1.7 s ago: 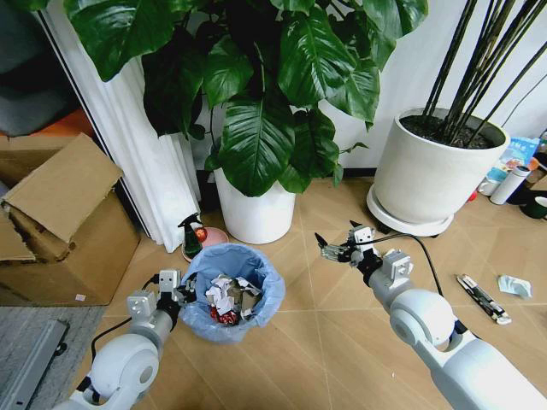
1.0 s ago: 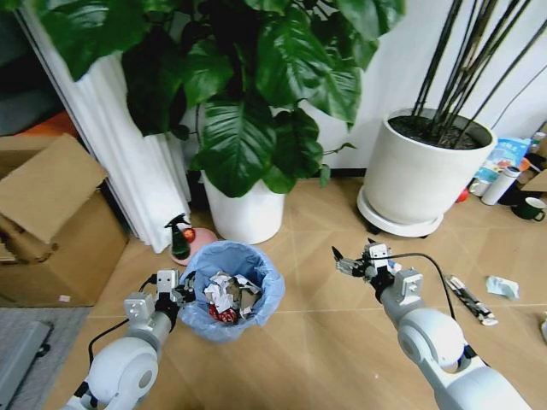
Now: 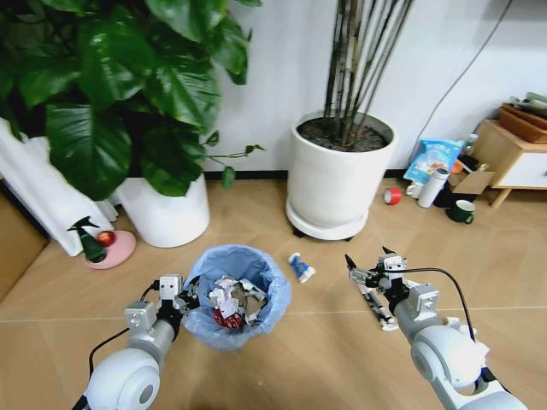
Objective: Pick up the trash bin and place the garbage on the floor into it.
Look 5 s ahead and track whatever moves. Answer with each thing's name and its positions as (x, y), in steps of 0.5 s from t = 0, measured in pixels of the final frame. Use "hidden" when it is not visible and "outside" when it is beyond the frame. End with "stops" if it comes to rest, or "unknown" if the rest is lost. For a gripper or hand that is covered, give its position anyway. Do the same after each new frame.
trash bin with blue liner: (237, 296) (236, 296) (236, 296) (236, 296) (234, 294) (233, 296) (232, 297) (232, 298) (230, 296) (226, 288) (229, 278)
long black and white wrapper: (374, 302) (360, 305) (356, 314) (360, 327) (361, 332) (361, 331) (361, 331) (361, 330) (364, 294) (318, 237) (272, 220)
crushed blue and white paper cup: (301, 267) (287, 267) (281, 273) (282, 284) stops
light blue tissue: (411, 290) hidden hidden hidden (401, 315) stops
crumpled white paper: (463, 340) hidden hidden hidden (454, 376) stops
robot's left gripper: (196, 281) (196, 281) (195, 281) (195, 282) (192, 280) (192, 283) (191, 283) (191, 284) (189, 282) (187, 273) (196, 258)
robot's right gripper: (367, 256) (366, 258) (364, 261) (363, 265) (374, 310) (367, 330) (363, 335) (362, 336) (364, 300) (328, 236) (262, 232)

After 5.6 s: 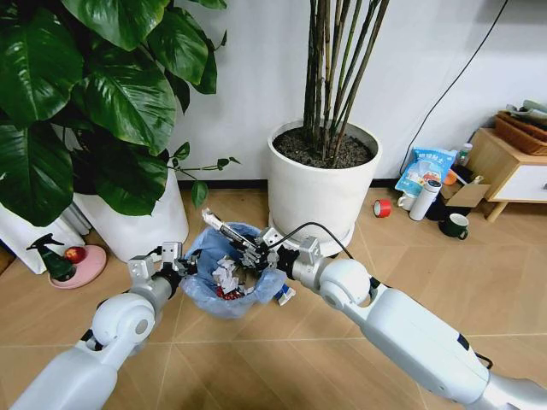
trash bin with blue liner: (232, 270) (231, 268) (215, 266) (216, 263) (218, 261) (223, 261) (225, 261) (227, 262) (229, 266) stops
long black and white wrapper: (232, 235) (225, 261) (211, 260) (213, 257) (214, 255) (219, 255) (220, 255) (222, 257) (224, 260) (227, 263) (225, 264)
crushed blue and white paper cup: (282, 289) (282, 289) (282, 289) (282, 289) (282, 289) (280, 288) (281, 287) (279, 266) (271, 231) (264, 197) (232, 234)
robot's left gripper: (197, 254) (194, 253) (178, 251) (178, 247) (180, 246) (185, 246) (187, 245) (188, 247) (188, 253) (195, 255) (195, 253)
robot's right gripper: (240, 243) (246, 233) (311, 246) (288, 285) (282, 292) (281, 293) (282, 294) (294, 283) (291, 236) (265, 206) (236, 244)

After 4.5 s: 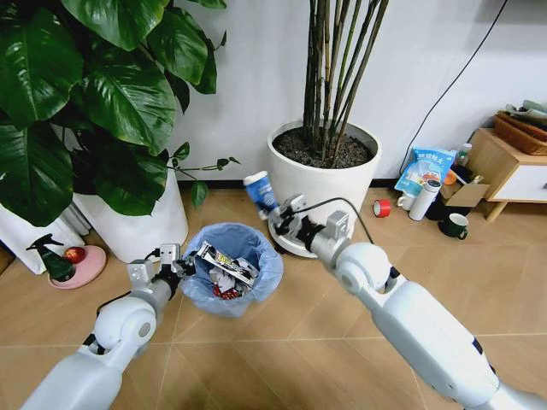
crushed blue and white paper cup: (264, 197) (232, 234) (227, 275) (228, 285) (228, 289) (228, 292) (228, 292) (228, 292) (229, 293) (233, 294) (235, 294)
light blue tissue: hidden hidden hidden hidden hidden (401, 315) (400, 311) (398, 307) (388, 280) (325, 237) (253, 232)
robot's right gripper: (265, 206) (236, 244) (236, 239) (296, 220) (381, 255) (412, 311) (403, 318) (402, 319) (398, 283) (331, 231) (254, 230)

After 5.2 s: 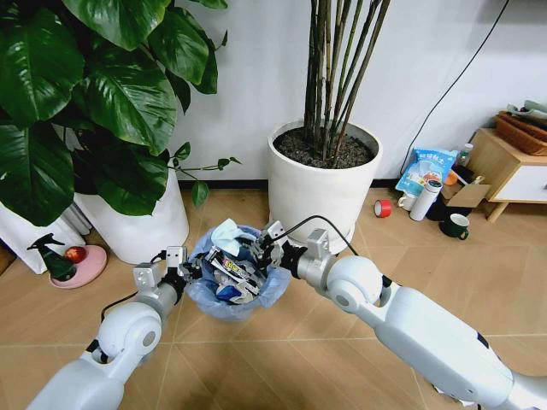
light blue tissue: (230, 237) (235, 255) (238, 269) (236, 267) (240, 268) (243, 270) (244, 270) (245, 271) (246, 272) (244, 272) (241, 274)
crumpled white paper: (454, 376) (454, 376) (454, 376) (454, 376) (454, 376) (454, 376) (455, 376) (462, 378) (459, 375) (445, 307) (350, 234)
robot's right gripper: (243, 242) (244, 248) (255, 228) (330, 233) (404, 303) (461, 364) (453, 370) (453, 373) (454, 369) (431, 301) (344, 236)

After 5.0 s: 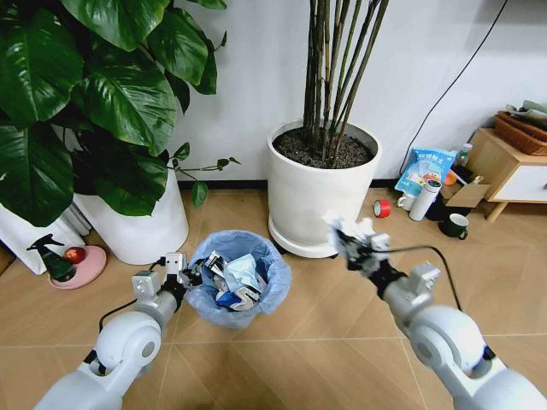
crumpled white paper: (350, 234) (273, 230) (244, 247) (238, 245) (243, 251) (244, 261) stops
robot's right gripper: (344, 236) (274, 232) (236, 248) (233, 250) (241, 256) (263, 236) (326, 222) (355, 253) (370, 262) (370, 264) (369, 267)

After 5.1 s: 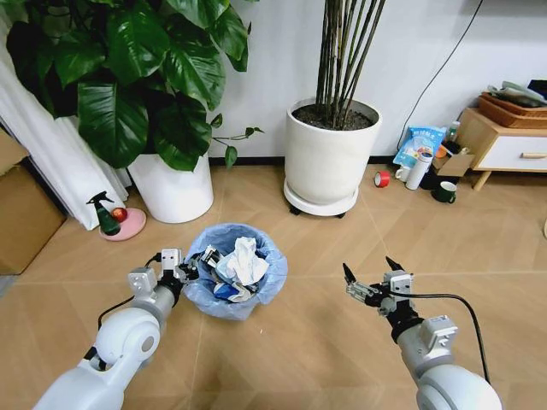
trash bin with blue liner: (235, 271) (235, 272) (235, 272) (235, 272) (233, 272) (228, 274) (222, 275) (213, 279) (203, 284) (196, 287) (196, 286)
long black and white wrapper: (230, 269) (230, 270) (230, 270) (229, 269) (227, 270) (220, 273) (214, 276) (205, 282) (196, 287) (189, 292) (189, 292)
crushed blue and white paper cup: (232, 292) (232, 293) (232, 293) (231, 292) (229, 293) (225, 295) (221, 296) (216, 295) (210, 294) (206, 293) (206, 292)
light blue tissue: (235, 269) (235, 270) (235, 270) (234, 269) (232, 270) (226, 272) (220, 273) (212, 278) (203, 282) (196, 285) (196, 285)
crumpled white paper: (244, 261) (244, 262) (244, 262) (244, 262) (241, 262) (236, 263) (230, 264) (220, 267) (210, 269) (203, 271) (203, 270)
robot's left gripper: (197, 257) (196, 258) (196, 258) (196, 257) (196, 258) (196, 259) (182, 266) (173, 281) (157, 288) (161, 290) (161, 282)
robot's right gripper: (368, 267) (371, 269) (369, 269) (369, 269) (371, 269) (373, 270) (378, 262) (384, 264) stops

